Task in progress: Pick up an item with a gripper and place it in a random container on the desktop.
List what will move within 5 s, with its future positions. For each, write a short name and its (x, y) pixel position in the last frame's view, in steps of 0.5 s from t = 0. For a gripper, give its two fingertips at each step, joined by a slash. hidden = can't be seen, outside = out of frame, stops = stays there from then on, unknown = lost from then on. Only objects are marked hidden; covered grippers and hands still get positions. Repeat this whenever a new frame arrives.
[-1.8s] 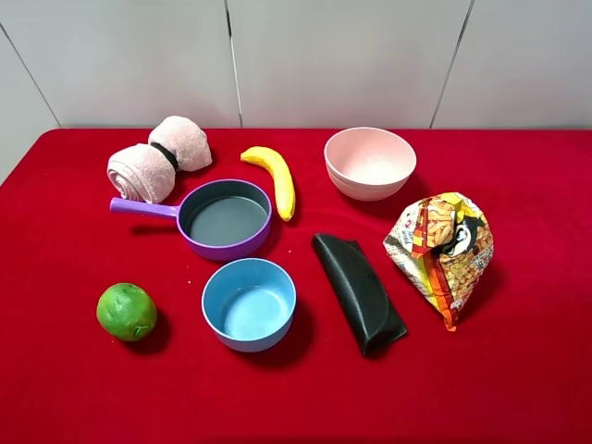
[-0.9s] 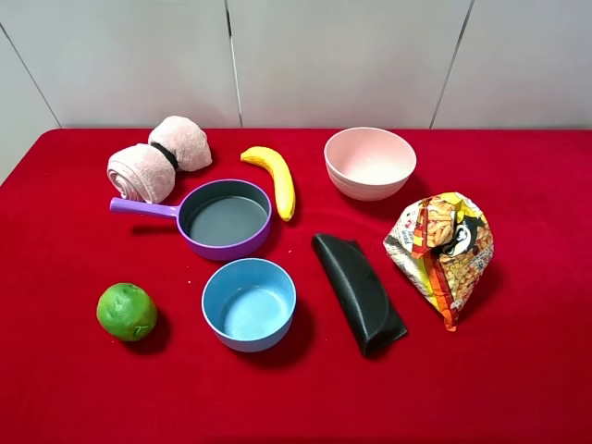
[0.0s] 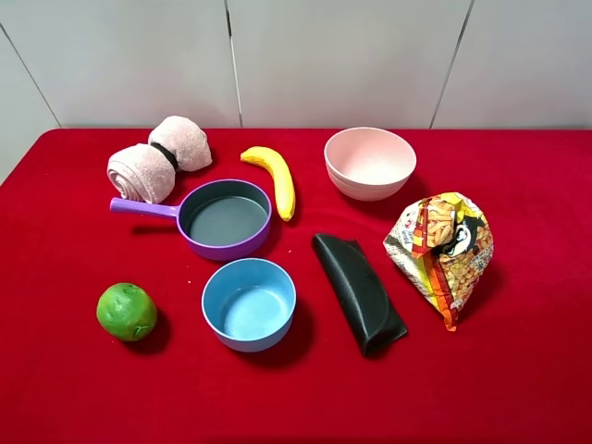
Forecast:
black robot gripper: outside outside outside (586, 169)/(590, 190) (542, 170)/(549, 187) (482, 170)/(492, 184) (455, 188)/(465, 200) (435, 205)/(448, 215) (425, 219)/(445, 226) (416, 233)/(443, 237) (414, 237)/(440, 239)

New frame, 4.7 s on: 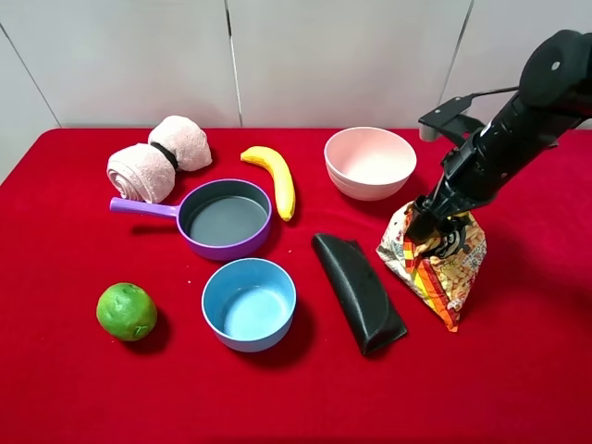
colorful snack bag: (436, 258) (438, 256) (441, 254) (443, 253) (442, 245) (442, 232) (433, 199) (405, 156) (360, 134) (309, 118) (260, 123)
black robot gripper: (412, 240)/(442, 241) (416, 234)/(439, 238) (420, 229)/(435, 234) (423, 226)/(433, 232) (421, 217)/(432, 225) (421, 203)/(432, 212) (411, 168)/(422, 177) (384, 126)/(395, 135) (342, 106)/(353, 116) (291, 97)/(302, 107) (236, 105)/(247, 115)

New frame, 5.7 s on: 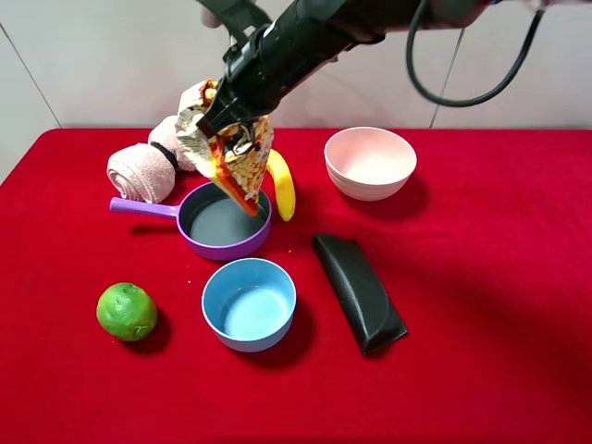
colorful snack bag: (227, 140) (217, 163) (215, 175) (213, 187) (211, 191) (206, 191) (207, 192) (204, 192) stops
black robot gripper: (199, 126)/(210, 136) (189, 149)/(200, 160) (185, 164)/(196, 174) (182, 178)/(192, 187) (180, 183)/(191, 193) (179, 186)/(194, 195) (177, 193)/(204, 199) (177, 182)/(204, 188) (208, 174)/(231, 181) (271, 171)/(289, 180) (334, 168)/(346, 178)

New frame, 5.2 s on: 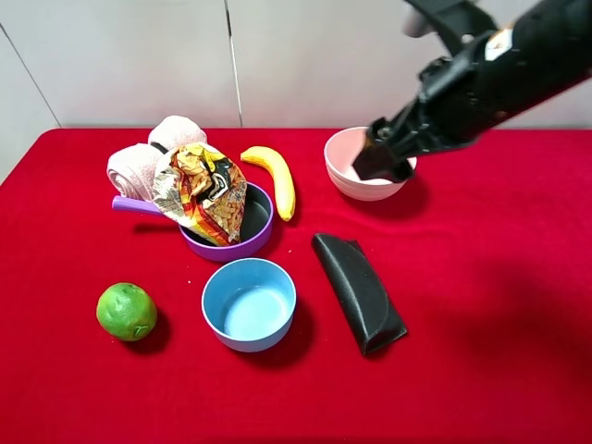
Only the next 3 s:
black robot gripper: (354, 166)/(364, 178) (441, 183)/(452, 195) (531, 183)/(537, 203) outside outside outside outside

